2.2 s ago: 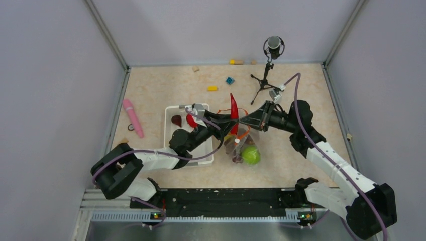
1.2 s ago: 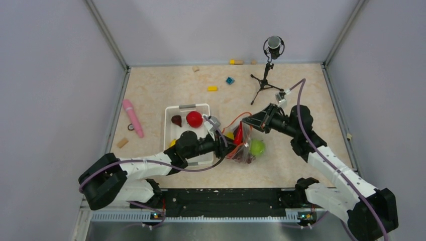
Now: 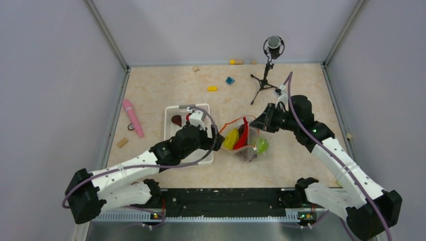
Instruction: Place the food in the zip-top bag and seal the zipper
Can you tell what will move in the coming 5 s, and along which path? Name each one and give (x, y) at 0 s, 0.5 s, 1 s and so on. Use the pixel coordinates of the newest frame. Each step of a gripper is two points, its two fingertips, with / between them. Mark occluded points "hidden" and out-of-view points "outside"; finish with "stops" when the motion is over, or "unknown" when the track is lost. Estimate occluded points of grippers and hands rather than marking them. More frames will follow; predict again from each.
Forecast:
clear zip-top bag with orange zipper: (244, 138) (243, 138) (237, 137) (235, 134) (239, 124) (245, 118) (243, 122) (239, 127) (235, 130) stops
red chili pepper: (243, 135) (242, 135) (238, 135) (235, 132) (243, 126) (252, 124) (246, 126) (239, 126) (235, 125) stops
round green fruit: (261, 144) (256, 147) (248, 150) (240, 146) (241, 137) (246, 132) (250, 132) (252, 133) stops
small yellow fruit: (231, 139) (231, 136) (229, 132) (226, 127) (231, 122) (237, 120) (234, 124) (231, 129) (229, 133) stops
bunch of purple grapes: (247, 154) (242, 154) (231, 152) (225, 147) (231, 140) (238, 136) (240, 140) (244, 144) (248, 146) stops
robot's left gripper: (207, 135)/(224, 138) (224, 125)/(224, 125) (222, 118)/(222, 118) (218, 113)/(218, 113) (216, 96)/(216, 96) (233, 97)/(233, 97) (224, 99)/(242, 102) (199, 115)/(218, 116) (175, 124)/(192, 116) (181, 125)/(197, 117) (188, 121)/(198, 116)
robot's right gripper: (250, 124)/(251, 124) (250, 136)/(257, 136) (247, 147)/(254, 147) (245, 146)/(245, 146) (265, 123)/(266, 123) (269, 122)/(269, 122) (260, 125)/(260, 125) (247, 123)/(247, 123) stops

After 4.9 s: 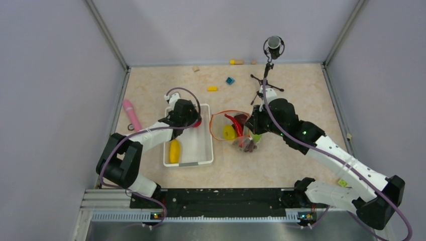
red tomato: (194, 120) (194, 113) (215, 119) (232, 129) (233, 125) (228, 128) (225, 128) stops
long yellow vegetable: (174, 151) (174, 151) (174, 151) (174, 151) (174, 151) (174, 151) (174, 151) (174, 151) (174, 151) (180, 149) (187, 146)
robot's left gripper: (188, 121)/(198, 115) (188, 116)/(198, 111) (211, 121)/(218, 124) (225, 122)/(233, 129) (227, 122)/(239, 129) (218, 121)/(232, 129) (183, 131)/(203, 129) (168, 144)/(187, 140) (167, 148)/(184, 145) (174, 150)/(188, 147) (182, 149)/(191, 147)

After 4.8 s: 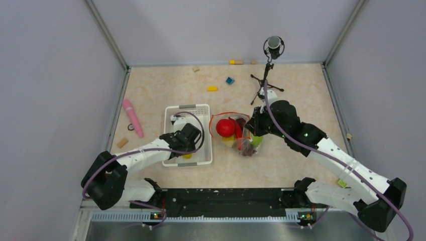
clear zip-top bag with orange zipper: (236, 133) (236, 133) (236, 133) (238, 136) (240, 139) (243, 141) (244, 141) (244, 141) (242, 136) stops
red chili pepper: (238, 130) (238, 130) (238, 130) (238, 133) (239, 136) (240, 138) hidden hidden (240, 140) stops
long yellow vegetable: (187, 147) (188, 144) (201, 123) (223, 133) (231, 133) (235, 128) (242, 137) (249, 142) stops
round green fruit: (255, 139) (255, 139) (255, 139) (254, 140) (256, 142) (260, 145) stops
bunch of purple grapes: (248, 150) (248, 150) (248, 150) (249, 152) (249, 155) (252, 157) (251, 159) (250, 158) stops
robot's left gripper: (180, 150)/(190, 148) (181, 147)/(190, 145) (199, 123)/(206, 127) (228, 130)/(228, 141) (227, 129)/(227, 140) (227, 124)/(228, 134) (237, 130)/(237, 142) (236, 121)/(239, 142) (200, 104)/(219, 116) (176, 114)/(196, 111) (171, 122)/(188, 115)
robot's right gripper: (245, 125)/(245, 125) (245, 125)/(245, 125) (244, 126)/(244, 126) (241, 130)/(241, 130) (243, 133)/(243, 133) (243, 133)/(243, 133) (242, 131)/(243, 131) (243, 129)/(244, 129) (245, 128)/(245, 128) stops

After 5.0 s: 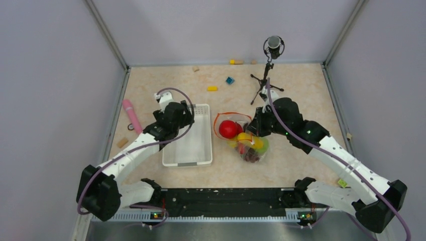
dark purple fig: hidden hidden hidden hidden hidden (188, 113) (217, 122) (235, 125) (244, 127) stops
robot's left gripper: (171, 122)/(188, 115) (170, 122)/(186, 116) (172, 123)/(184, 117) (174, 121)/(184, 117) (177, 121)/(185, 117) (179, 117)/(188, 113) (219, 124)/(224, 131) (236, 124)/(241, 131) (239, 122)/(247, 132) (216, 119)/(230, 130) (206, 134)/(216, 134)

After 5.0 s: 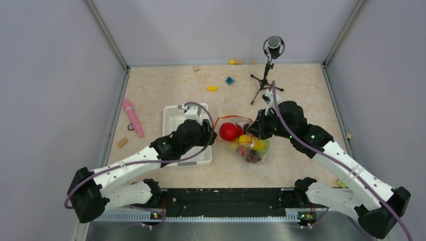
clear zip-top bag with orange zipper: (244, 138) (244, 138) (240, 132) (247, 136) (253, 138) (254, 138) (257, 137) (258, 137) (260, 138) stops
red chili pepper: (242, 141) (243, 141) (238, 137) (245, 140) (248, 142) (250, 140) (252, 139) (252, 139) (253, 139) stops
red tomato: (228, 132) (232, 131) (243, 121) (257, 130) (261, 137) (265, 135) (266, 135) (266, 136) (267, 136) (270, 138) (273, 140)
long yellow vegetable: (252, 142) (252, 144) (244, 143) (249, 148) (249, 151) stops
round green fruit: (262, 146) (261, 147) (250, 149) (253, 152) (253, 155) (254, 154) (256, 154) (256, 154) (255, 155) (253, 157) (253, 159)
small yellow fruit: (236, 142) (236, 141) (234, 131) (242, 130) (247, 130) (252, 128) (255, 128) (255, 128) (257, 129) (259, 131) (262, 133)
bunch of purple grapes: (252, 156) (251, 156) (233, 153) (234, 149) hidden hidden (272, 147) (272, 148) (273, 149) (271, 152) (272, 156)
robot's left gripper: (207, 134)/(216, 134) (220, 130)/(220, 130) (236, 116)/(236, 116) (248, 118)/(248, 118) (254, 120)/(254, 120) (249, 114)/(256, 131) (227, 142)/(234, 160) (236, 144)/(243, 158) (243, 145)/(243, 145) (239, 139)/(239, 139) (239, 136)/(239, 136)
robot's right gripper: (247, 130)/(247, 130) (248, 131)/(249, 131) (242, 143)/(243, 142) (258, 130)/(270, 125) (257, 123)/(270, 120) (269, 118)/(270, 118) (271, 119)/(271, 119) (270, 120)/(270, 120) (273, 121)/(273, 121) (281, 122)/(281, 122) (287, 125)/(287, 125)

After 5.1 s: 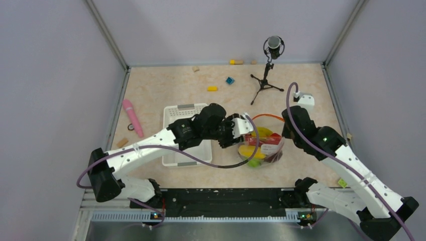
clear zip-top bag with orange zipper: (261, 140) (263, 140) (263, 140) (263, 141) (264, 141) (264, 141) (257, 145) (252, 148) (248, 151) stops
red chili pepper: (256, 141) (260, 142) (261, 142) (261, 142) (261, 143) (260, 144) (253, 147) (248, 149) (244, 149) stops
red tomato: (274, 140) (275, 142) (275, 142) (275, 143) (276, 143) (276, 144) (270, 146) (264, 146) stops
long yellow vegetable: (252, 152) (253, 151) (254, 151) (254, 152) (254, 152) (254, 154) (250, 157) (247, 159) (244, 159) stops
round green fruit: (254, 159) (253, 159) (252, 159) (253, 159) (254, 160) (254, 161) (251, 166) (247, 169) (243, 170) stops
small yellow fruit: (262, 133) (264, 133) (265, 134) (265, 134) (266, 135) (265, 135) (256, 138) (249, 140) (248, 140) stops
bunch of purple grapes: (273, 156) (273, 158) (274, 158) (274, 159) (274, 159) (274, 159) (268, 160) (264, 162) (259, 162) stops
robot's left gripper: (237, 129)/(239, 141) (220, 131)/(232, 148) (230, 128)/(241, 144) (236, 127)/(244, 141) (243, 132)/(245, 137) (242, 137)/(242, 137) (235, 144)/(235, 144) (232, 144)/(232, 144) stops
robot's right gripper: (288, 126)/(288, 126) (288, 128)/(289, 128) (287, 128)/(288, 128) (287, 129)/(287, 129) (287, 129)/(287, 129) (290, 129)/(290, 129) (271, 131)/(281, 128) (244, 136)/(253, 117) (228, 142)/(229, 126) (223, 142)/(223, 134) (223, 139)/(223, 139)

